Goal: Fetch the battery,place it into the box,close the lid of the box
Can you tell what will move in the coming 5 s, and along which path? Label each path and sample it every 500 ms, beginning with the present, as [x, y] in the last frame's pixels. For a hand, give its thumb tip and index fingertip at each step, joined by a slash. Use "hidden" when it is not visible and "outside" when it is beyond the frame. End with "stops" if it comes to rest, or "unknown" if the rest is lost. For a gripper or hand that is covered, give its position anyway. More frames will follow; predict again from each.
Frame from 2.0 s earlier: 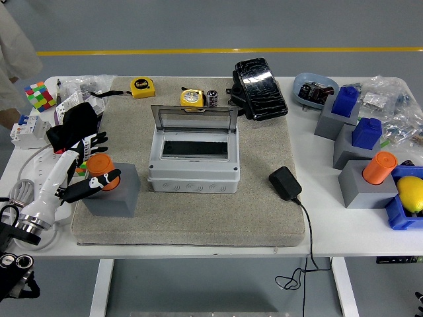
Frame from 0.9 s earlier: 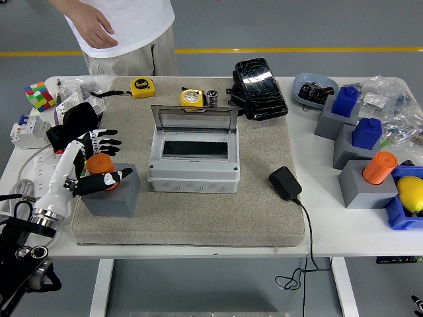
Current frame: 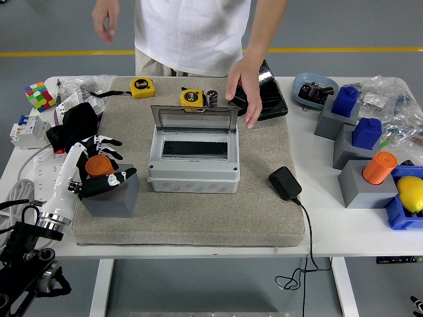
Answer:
orange cylindrical battery: [102, 173] [99, 175] [102, 167] [141, 129] [181, 135] [201, 140] [208, 141] [212, 146] [194, 149] stops
left robot hand: [135, 170]/[122, 144] [137, 163]/[118, 149] [139, 156]/[117, 153] [183, 140]/[161, 126] [213, 156]/[206, 134] [226, 163]/[232, 137] [230, 162]/[240, 137] [235, 164]/[239, 135] [238, 159]/[240, 128] [238, 129]/[234, 93] [225, 118]/[217, 86]
human hand on the left: [112, 34]/[110, 44] [129, 3]/[124, 7] [126, 15]/[124, 18] [128, 26]/[126, 31] [130, 30]/[127, 35] [131, 31]/[128, 37] [125, 32]/[127, 37] [122, 33]/[126, 38] [123, 34]/[126, 38] stops
human hand on the right: [229, 99]/[248, 124] [228, 122]/[241, 151] stops

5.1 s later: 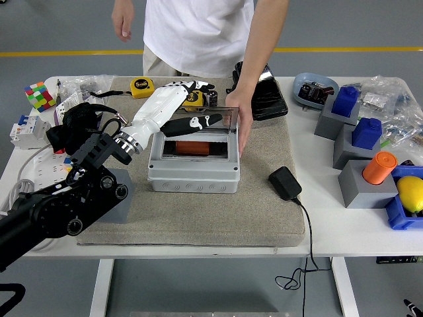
tinted transparent box lid: [195, 118] [194, 122] [194, 134] [193, 145] stops
left robot hand: [221, 117]/[213, 87] [210, 133]/[206, 112] [204, 154]/[202, 134] [200, 137]/[199, 117] [149, 89]/[147, 72] [106, 70]/[102, 55] [90, 63]/[86, 49] [89, 66]/[84, 51] [89, 65]/[81, 50] stops
right robot hand: [408, 316]/[404, 300] [408, 316]/[405, 300] [409, 315]/[406, 299] [409, 316]/[406, 300] [410, 312]/[406, 297] [409, 306]/[406, 291] [410, 306]/[407, 291] [408, 309]/[405, 293] [408, 309]/[405, 293] [407, 309]/[405, 294] [408, 313]/[406, 297]
human hand on the right: [226, 124]/[240, 155] [226, 124]/[239, 154] [224, 125]/[239, 154] [223, 125]/[238, 154] [125, 64]/[138, 69] outside outside outside outside outside outside

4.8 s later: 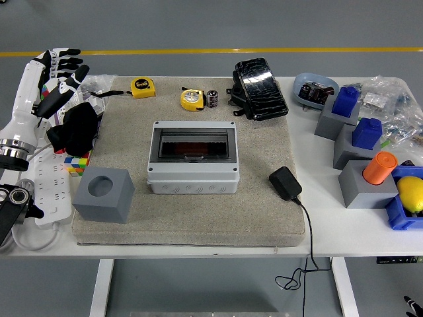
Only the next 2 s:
left robot hand: [87, 67]/[79, 52] [89, 67]/[81, 53] [93, 68]/[86, 54] [94, 67]/[87, 53] [96, 67]/[89, 52]

